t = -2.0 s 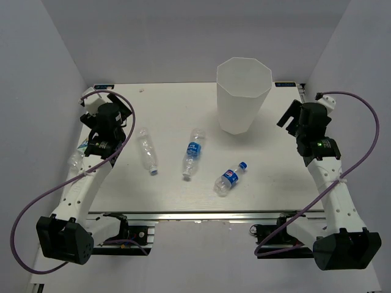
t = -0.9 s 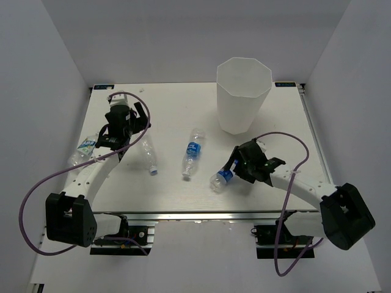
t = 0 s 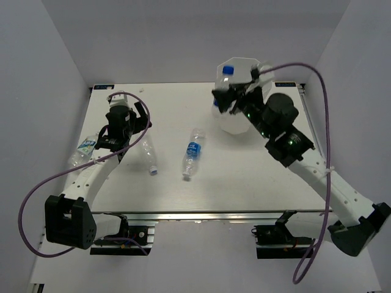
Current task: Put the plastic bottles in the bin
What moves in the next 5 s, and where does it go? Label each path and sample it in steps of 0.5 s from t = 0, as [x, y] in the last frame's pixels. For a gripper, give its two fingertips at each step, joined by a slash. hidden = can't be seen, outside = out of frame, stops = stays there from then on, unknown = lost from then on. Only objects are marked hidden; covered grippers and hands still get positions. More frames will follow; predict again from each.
small bottle with blue cap and blue label: [223, 92] [246, 78] hidden hidden hidden hidden hidden hidden hidden hidden hidden
bottle with white cap and blue label: [193, 154] [193, 154] [193, 154] [193, 154] [197, 153] [210, 70] [240, 76] hidden hidden hidden hidden
clear unlabelled bottle: [147, 151] [147, 151] [147, 151] [147, 151] [147, 151] [147, 151] [147, 151] [148, 150] [153, 144] [169, 116] [169, 111]
robot's left gripper: [129, 123]/[148, 117] [128, 132]/[145, 123] [130, 140]/[146, 130] [126, 146]/[141, 134] [128, 148]/[143, 136] [128, 148]/[143, 136] [129, 144]/[145, 133] [137, 148]/[152, 139] [147, 143]/[158, 137] [166, 114]/[177, 108] [166, 110]/[180, 102]
robot's right gripper: [214, 90]/[229, 84] [241, 64]/[259, 61] [216, 71]/[239, 62] [190, 147]/[208, 141] [189, 153]/[197, 151] [195, 78]/[207, 73] [238, 51]/[261, 48] [237, 72]/[260, 63] [208, 132]/[220, 120] [179, 143]/[191, 135] [175, 138]/[179, 135]

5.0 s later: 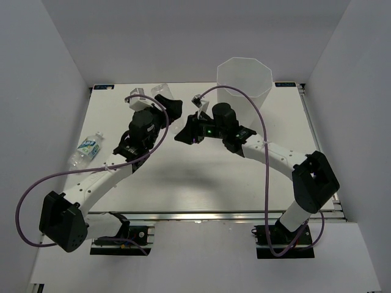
clear unlabelled bottle: [169, 110] [226, 64] hidden hidden hidden hidden hidden hidden hidden hidden hidden
bottle with green and blue label: [85, 152] [85, 152] [86, 152] [87, 151] [87, 151] [88, 151] [89, 150] [100, 147] [134, 124] [158, 118] [165, 116]
robot's left gripper: [166, 110]/[181, 101] [132, 102]/[149, 89] [85, 124]/[98, 107] [71, 144]/[78, 125] [79, 163]/[79, 144] [84, 165]/[77, 148] [85, 163]/[78, 148] [84, 162]/[81, 147] [126, 130]/[132, 115] [147, 121]/[156, 108] [154, 119]/[164, 106]
robot's right gripper: [175, 137]/[179, 135] [220, 89]/[226, 88] [242, 90]/[256, 91] [243, 87]/[262, 86] [246, 89]/[265, 87] [243, 93]/[261, 89] [242, 93]/[260, 89] [237, 98]/[255, 91] [196, 134]/[206, 116] [182, 144]/[191, 128] [177, 140]/[186, 128]

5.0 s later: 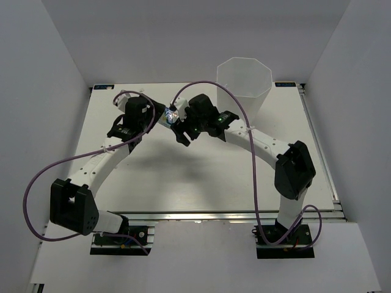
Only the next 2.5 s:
bottle with green and blue label: [165, 116] [166, 117] [189, 70] [246, 43] [239, 93] [239, 94]
robot's left gripper: [154, 119]/[164, 106] [154, 119]/[165, 104] [134, 108]/[146, 92] [122, 122]/[134, 106] [117, 125]/[129, 108] [111, 125]/[124, 109]
robot's right gripper: [177, 140]/[186, 128] [181, 137]/[185, 131] [195, 100]/[201, 96] [251, 73]/[258, 72] [247, 87]/[267, 84] [281, 91]/[302, 95]

